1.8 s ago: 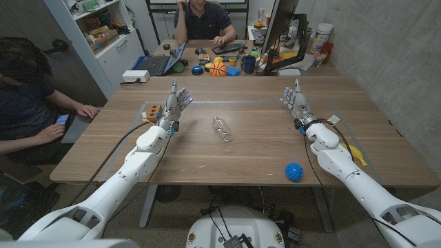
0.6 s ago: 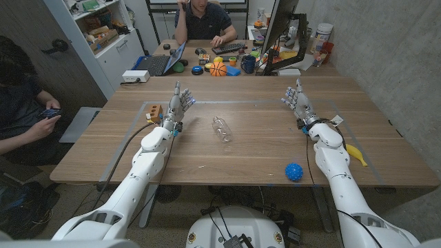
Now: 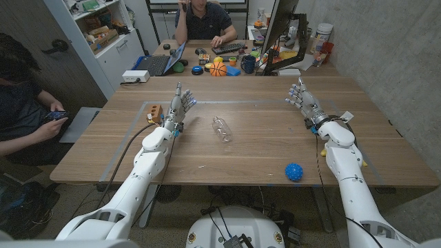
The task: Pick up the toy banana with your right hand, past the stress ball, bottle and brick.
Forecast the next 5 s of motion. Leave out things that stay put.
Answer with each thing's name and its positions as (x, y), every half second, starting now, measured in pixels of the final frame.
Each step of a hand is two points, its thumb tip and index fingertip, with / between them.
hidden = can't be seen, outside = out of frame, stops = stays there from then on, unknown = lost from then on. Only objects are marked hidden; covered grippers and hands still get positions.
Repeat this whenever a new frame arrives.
left robot hand: (179, 82)/(189, 90) (181, 82)/(190, 90) (181, 82)/(191, 90) (182, 82)/(191, 90) (184, 81)/(193, 89) (186, 80)/(195, 88) stops
right robot hand: (300, 78)/(292, 85) (296, 81)/(293, 86) (298, 87)/(298, 90) (302, 93)/(304, 95) (309, 102)/(312, 100) (313, 112)/(320, 107) (315, 123)/(321, 113) (315, 133)/(321, 120) (321, 142)/(327, 127) (330, 148)/(334, 131) (336, 154)/(338, 136)

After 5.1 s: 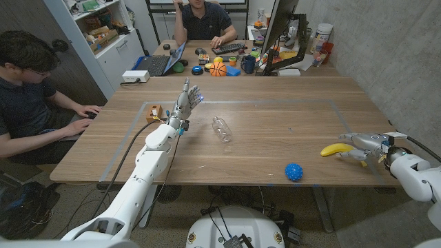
yellow toy banana: (345, 150) (345, 150) (342, 151) (341, 152) (341, 151) (340, 148) (339, 140) (334, 128) (330, 118) (333, 106) (336, 96)
right robot hand: (336, 154)/(338, 136) (336, 155)/(337, 139) (334, 153)/(337, 139) (333, 153)/(338, 138) (333, 151)/(338, 138) (333, 148)/(338, 136) (331, 139)/(337, 128) (326, 127)/(332, 116) (322, 118)/(327, 107) (325, 106)/(330, 94) (329, 96)/(334, 84)

